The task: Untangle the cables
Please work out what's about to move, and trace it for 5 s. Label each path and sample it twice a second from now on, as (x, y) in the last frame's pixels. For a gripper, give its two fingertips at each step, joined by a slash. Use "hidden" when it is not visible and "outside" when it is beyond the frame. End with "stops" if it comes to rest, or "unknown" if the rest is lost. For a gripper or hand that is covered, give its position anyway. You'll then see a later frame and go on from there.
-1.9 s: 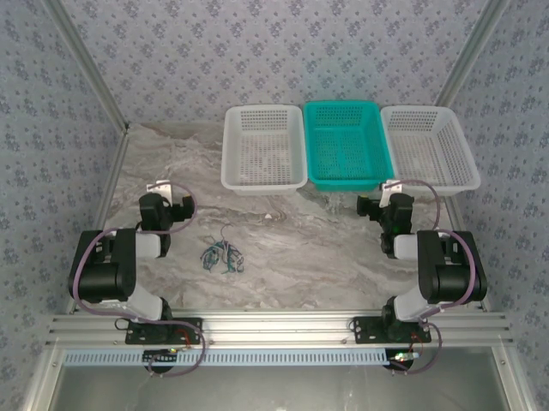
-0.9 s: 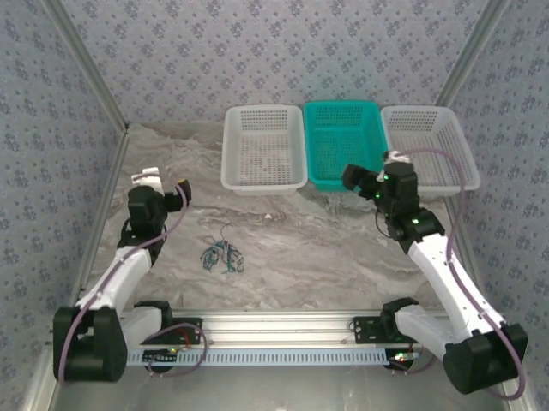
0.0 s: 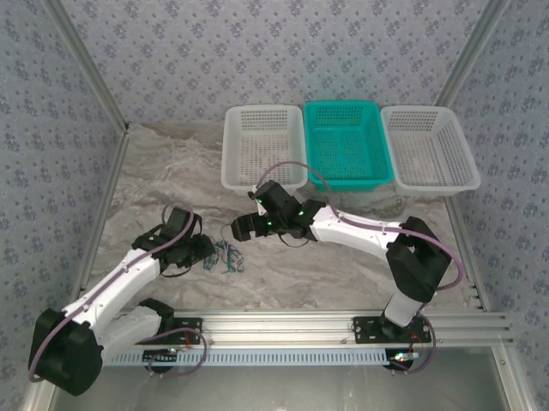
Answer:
black cable: (223, 252) (226, 253) (226, 254) (226, 254) (227, 254) (227, 254) (237, 250) (250, 244) (257, 243) (265, 245) (270, 240)
black cable: (223, 256) (226, 256) (227, 259) (227, 259) (228, 259) (228, 259) (245, 256) (266, 252) (273, 251) (276, 252) (274, 247)
green cable: (222, 258) (226, 258) (227, 260) (227, 260) (227, 261) (227, 261) (244, 257) (265, 253) (273, 252) (276, 253) (274, 248)
white cable: (224, 255) (226, 256) (228, 258) (228, 258) (229, 258) (229, 259) (246, 256) (266, 252) (274, 251) (277, 252) (275, 247)
robot's left gripper: (199, 254)/(209, 248) (215, 252)/(215, 251) (190, 235)/(202, 227) (203, 240)/(212, 234) (209, 243)/(213, 240) (212, 239)/(212, 238) (192, 222)/(193, 222) (167, 218)/(167, 218) (183, 219)/(183, 219) (210, 213)/(210, 213) (210, 200)/(215, 198)
robot's right gripper: (237, 230)/(263, 222) (229, 239)/(255, 232) (232, 239)/(258, 232) (233, 240)/(260, 232) (234, 239)/(260, 232) (225, 247)/(245, 239) (241, 246)/(241, 246) (273, 242)/(273, 242) (287, 249)/(298, 248) (252, 233)/(273, 217) (248, 218)/(248, 217)

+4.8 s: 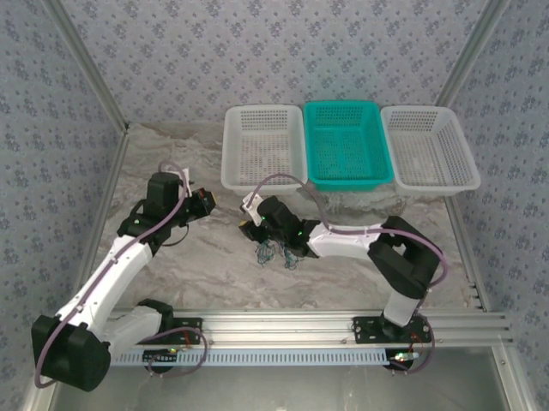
black cable: (272, 247) (268, 230) (265, 222) (270, 217) (284, 207) (294, 199) (287, 207) (284, 215) (284, 215) (285, 217) (291, 219)
black cable: (277, 253) (270, 239) (267, 236) (264, 234) (256, 223) (248, 217) (244, 231) (244, 245) (243, 246) stops
green cable: (277, 253) (270, 241) (267, 238) (264, 237) (256, 226) (247, 221) (241, 234) (239, 248) (239, 250) stops
white cable: (278, 253) (270, 239) (266, 235) (263, 233) (257, 222) (251, 215) (246, 226) (248, 240) (247, 242) (244, 245) (244, 247)
robot's left gripper: (213, 198)/(213, 198) (213, 211)/(225, 206) (244, 231)/(257, 225) (246, 232)/(246, 232) (242, 223)/(243, 223) (228, 218)/(229, 218) (225, 239)/(226, 239) (207, 230)/(222, 227) (245, 231)/(263, 230) (245, 238)/(253, 238) (226, 242)/(226, 242)
robot's right gripper: (243, 223)/(253, 213) (257, 204)/(257, 204) (255, 207)/(255, 207) (273, 194)/(273, 194) (339, 184)/(339, 184) (380, 175)/(380, 176) (345, 167)/(345, 167) (320, 177)/(320, 177) (317, 178)/(317, 178) (319, 179)/(319, 179) (360, 182)/(360, 182)

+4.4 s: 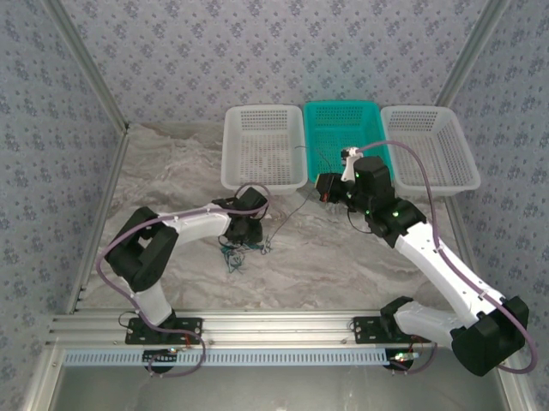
black cable: (284, 217) (290, 219) (295, 221) (294, 219) (293, 218) (295, 218) (310, 206) (317, 209) (318, 221) (316, 222) (305, 230)
black cable: (243, 250) (243, 250) (244, 250) (246, 250) (247, 250) (248, 253) (234, 245) (211, 230) (204, 241) (202, 246) (208, 237)
green cable: (238, 253) (241, 253) (244, 253) (247, 253) (248, 254) (249, 258) (235, 249) (209, 228) (201, 242) (197, 251) (202, 241)
white cable: (244, 245) (244, 247) (244, 248) (245, 250) (246, 251) (248, 254) (235, 245) (210, 228) (202, 239) (198, 247) (204, 237)
robot's left gripper: (245, 238)/(256, 237) (236, 242)/(237, 242) (194, 251)/(194, 251) (193, 242)/(211, 236) (249, 236)/(262, 238) (247, 251)/(257, 252) (234, 239)/(235, 239) (206, 227)/(206, 227) (195, 243)/(195, 243) (187, 247)/(188, 247) (189, 233)/(190, 233)
robot's right gripper: (318, 179)/(318, 179) (343, 178)/(343, 178) (394, 196)/(394, 196) (348, 175)/(349, 176) (335, 176)/(335, 176) (340, 174)/(340, 175) (385, 185)/(385, 185) (399, 203)/(399, 204) (401, 216)/(402, 216) (397, 185)/(398, 186) (350, 224)/(365, 233)

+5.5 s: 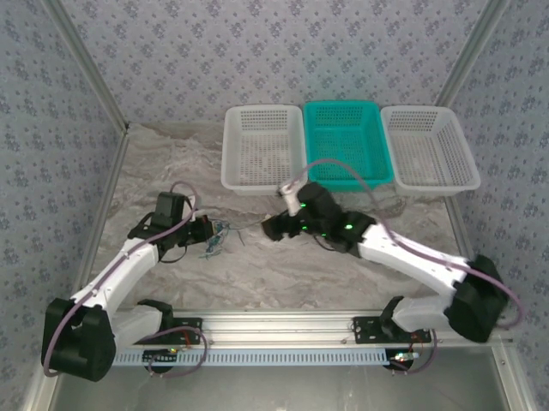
black cable: (302, 235) (302, 235) (302, 235) (302, 235) (305, 235) (333, 239) (335, 240) (336, 241) (347, 245) (353, 246) (355, 255)
black cable: (220, 235) (224, 235) (226, 235) (222, 235) (225, 231) (268, 223) (261, 228) (255, 233) (262, 228) (283, 222) (293, 238)
green cable: (214, 238) (219, 238) (220, 238) (217, 238) (220, 235) (269, 226) (263, 228) (257, 230) (265, 234) (287, 223) (312, 244)
white cable: (216, 235) (221, 235) (224, 235) (222, 234) (230, 228) (255, 227) (257, 227) (260, 227) (271, 224) (296, 223) (324, 246)
robot's left gripper: (211, 229)/(211, 229) (216, 228)/(217, 228) (218, 229)/(219, 229) (210, 228)/(210, 228) (207, 226)/(207, 226) (176, 230)/(177, 230) (188, 235)/(209, 227) (249, 223)/(269, 230) (259, 233)/(260, 234) (242, 220)/(243, 220) (210, 231)/(216, 230)
robot's right gripper: (266, 221)/(290, 206) (244, 242)/(251, 229) (240, 236)/(246, 225) (247, 232)/(247, 232) (259, 223)/(260, 223) (314, 225)/(314, 225) (283, 236)/(283, 236) (276, 235)/(277, 235) (300, 221)/(300, 221) (337, 219)/(337, 219) (343, 224)/(344, 224)

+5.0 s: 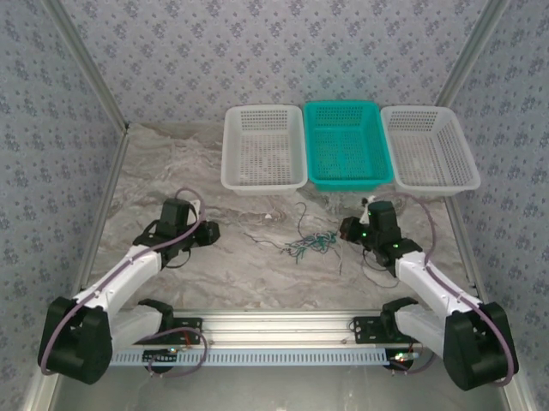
black cable: (355, 255) (346, 252) (336, 250) (330, 248) (335, 249) (336, 248) (336, 247) (345, 227) (335, 211) (306, 74) (280, 94)
black cable: (293, 238) (285, 240) (278, 242) (272, 244) (267, 242) (245, 241) (226, 241) (213, 245) stops
green cable: (312, 244) (303, 243) (294, 243) (287, 242) (280, 242) (253, 244) (229, 242) (208, 250) stops
white cable: (324, 246) (315, 241) (306, 237) (299, 233) (292, 232) (262, 233) (235, 235) (213, 236) stops
robot's left gripper: (210, 231)/(217, 230) (261, 222)/(276, 230) (287, 224)/(300, 232) (292, 232)/(294, 233) (281, 230)/(283, 231) (251, 231)/(254, 231) (225, 227)/(227, 226) (199, 240)/(203, 238) (188, 224)/(214, 215) (194, 209)/(222, 207) (195, 211)/(224, 209)
robot's right gripper: (342, 224)/(342, 224) (306, 212)/(306, 212) (298, 212)/(298, 212) (324, 207)/(324, 207) (357, 219)/(357, 219) (374, 225)/(374, 225) (374, 217)/(374, 217) (365, 171)/(365, 171) (349, 113)/(349, 113) outside outside

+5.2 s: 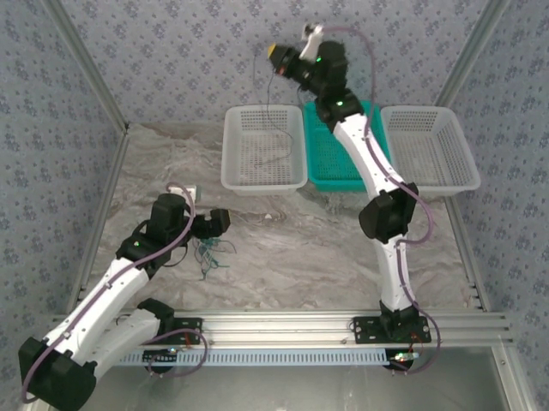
black cable: (270, 117) (265, 161) stops
black cable: (212, 247) (212, 247) (212, 247) (228, 246) (239, 244) (241, 244) (242, 244) (253, 238) (271, 228) (287, 229) (277, 231)
green cable: (208, 253) (208, 253) (208, 251) (226, 251) (238, 250) (241, 249) (241, 249) (232, 244) (216, 235) (214, 239) (223, 248)
white cable: (211, 239) (211, 239) (211, 238) (228, 234) (241, 230) (244, 229) (244, 229) (234, 229) (217, 229) (213, 230) (220, 239)
robot's left gripper: (197, 215)/(225, 213) (195, 217)/(224, 215) (179, 227)/(200, 218) (208, 238)/(208, 238) (230, 237)/(231, 236) (231, 236)/(232, 235) (231, 235)/(232, 235) (210, 233)/(210, 233) (190, 233)/(190, 233) (179, 238)/(179, 237) (191, 233)/(210, 227)
robot's right gripper: (270, 48)/(270, 48) (261, 137)/(272, 139) (279, 118)/(298, 118) (261, 207)/(278, 203) (261, 241)/(278, 234) (262, 242)/(272, 238) (266, 238)/(267, 237) (299, 229)/(299, 228) (357, 218)/(357, 218) (404, 219)/(404, 219) (358, 204)/(359, 204)

